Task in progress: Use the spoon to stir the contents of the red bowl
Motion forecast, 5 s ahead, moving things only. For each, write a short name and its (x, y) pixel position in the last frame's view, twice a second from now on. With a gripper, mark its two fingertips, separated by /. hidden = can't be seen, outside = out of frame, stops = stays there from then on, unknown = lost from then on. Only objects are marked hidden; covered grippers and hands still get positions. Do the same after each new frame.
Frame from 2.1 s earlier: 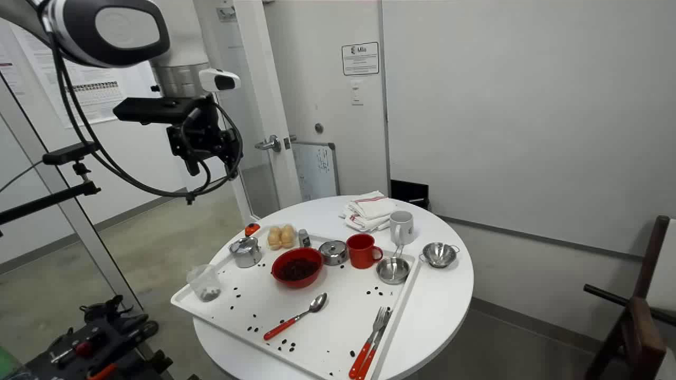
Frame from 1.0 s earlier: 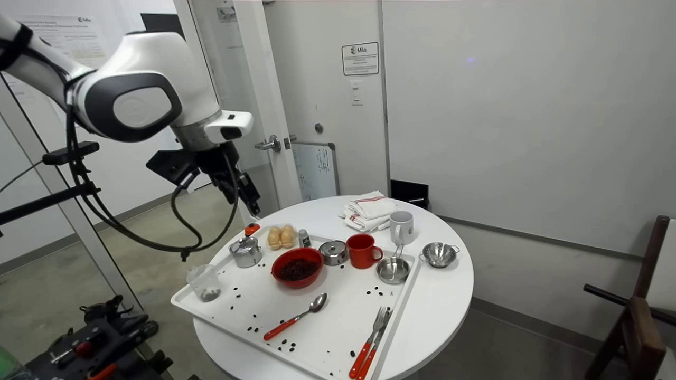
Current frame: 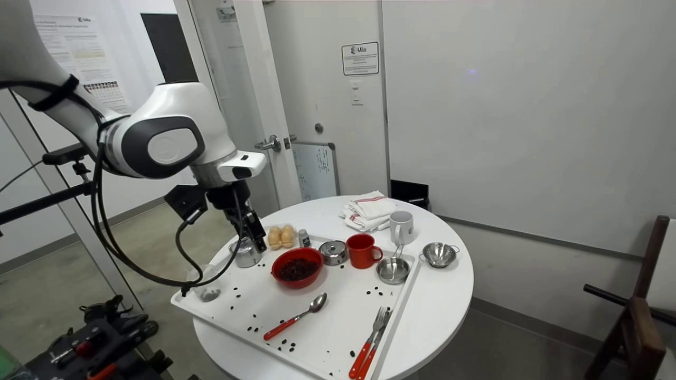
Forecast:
gripper: (264, 249)/(247, 236) (273, 261)/(255, 247) (285, 288)/(267, 271) (288, 315)/(275, 293) (292, 317)/(282, 294) (291, 327)/(281, 303) (299, 322)/(292, 298) (295, 335)/(287, 312) (288, 346)/(277, 324) stops

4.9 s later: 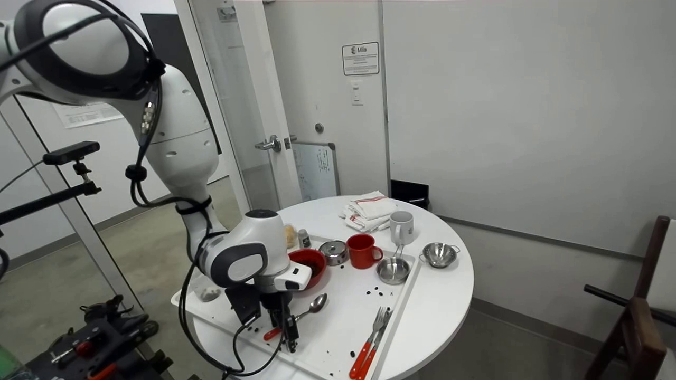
gripper: (292, 346)/(277, 326) (291, 342)/(275, 323) (289, 343)/(273, 324) (287, 342)/(271, 322) (286, 342)/(270, 323) (285, 341)/(269, 321) (282, 337)/(266, 318) (283, 338)/(267, 318) (283, 337)/(267, 318) (281, 334)/(272, 323) (280, 333)/(274, 326)

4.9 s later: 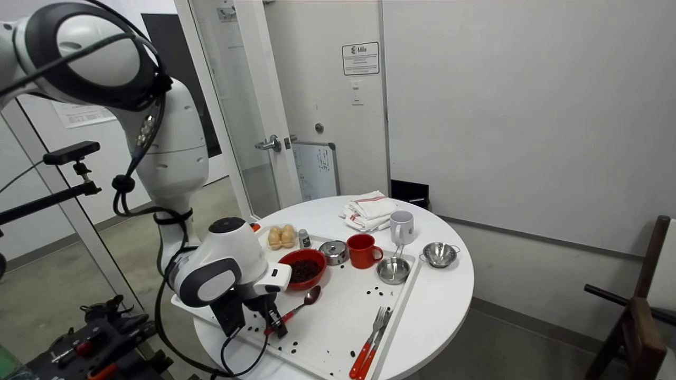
red-handled spoon: (294, 310) (294, 310) (294, 310) (294, 310) (294, 310) (299, 303) (307, 289) (302, 258) (285, 235) stops
gripper: (279, 332)/(275, 327) (283, 336)/(271, 321) (285, 337)/(269, 319) (281, 337)/(269, 327) (275, 335)/(271, 333) (282, 328)/(277, 325) (288, 315)/(283, 312) (280, 274)/(275, 273) (264, 246)/(260, 245) stops

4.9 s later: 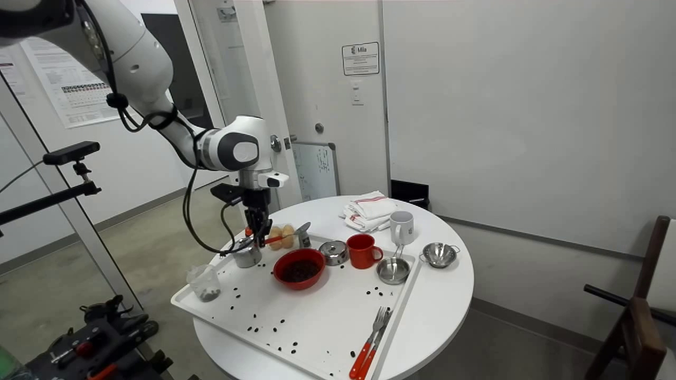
red-handled spoon: (285, 234) (283, 231) (289, 230) (289, 231) (289, 233) (283, 239) (268, 240) (270, 235) (279, 237) (281, 244) (282, 252)
gripper: (262, 247)/(259, 245) (252, 244)/(251, 241) (264, 230)/(265, 227) (257, 235)/(258, 232) (258, 233)/(260, 230) (255, 229)/(259, 226) (236, 224)/(240, 221) (247, 216)/(250, 213) (260, 214)/(264, 211) (269, 215)/(273, 213) (263, 227)/(267, 224)

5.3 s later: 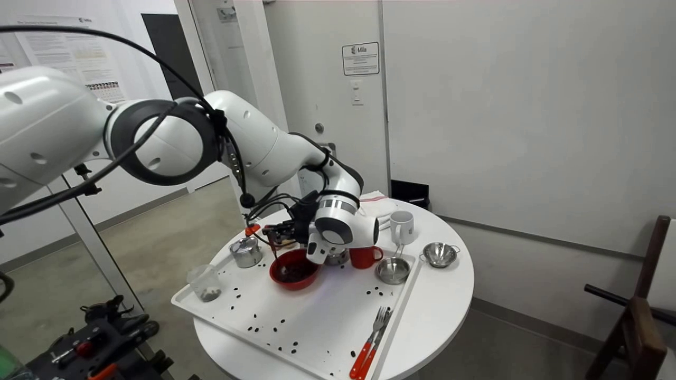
red-handled spoon: (278, 258) (290, 261) (296, 262) (304, 263) (306, 264) (303, 250) (287, 251) (289, 261) (292, 261) (293, 254) (293, 249)
red bowl of beans: (295, 269) (308, 272) (311, 272) (312, 272) (313, 272) (312, 272) (304, 268) stops
gripper: (261, 234)/(265, 231) (273, 238)/(277, 235) (280, 237)/(285, 234) (289, 239)/(293, 235) (293, 238)/(297, 235) (283, 227)/(287, 224) (267, 231)/(270, 227) (267, 243)/(271, 239) (267, 244)/(271, 239) (264, 233)/(268, 228) (263, 228)/(267, 224)

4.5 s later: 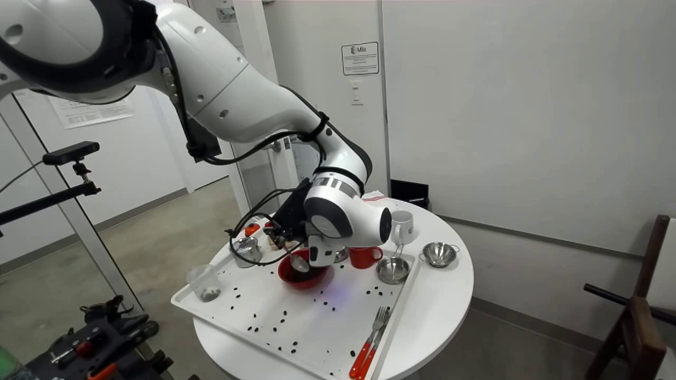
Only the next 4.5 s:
red-handled spoon: (293, 254) (293, 249) (291, 244) (289, 246) (293, 254) (297, 254) (300, 250) (305, 245) (310, 251) (304, 260)
gripper: (264, 233)/(268, 228) (263, 229)/(267, 224) (265, 220)/(269, 216) (266, 222)/(270, 218) (272, 232)/(276, 229) (276, 235)/(281, 232) (281, 226)/(285, 223) (286, 219)/(290, 217) (296, 226)/(300, 224) (290, 237)/(293, 234)

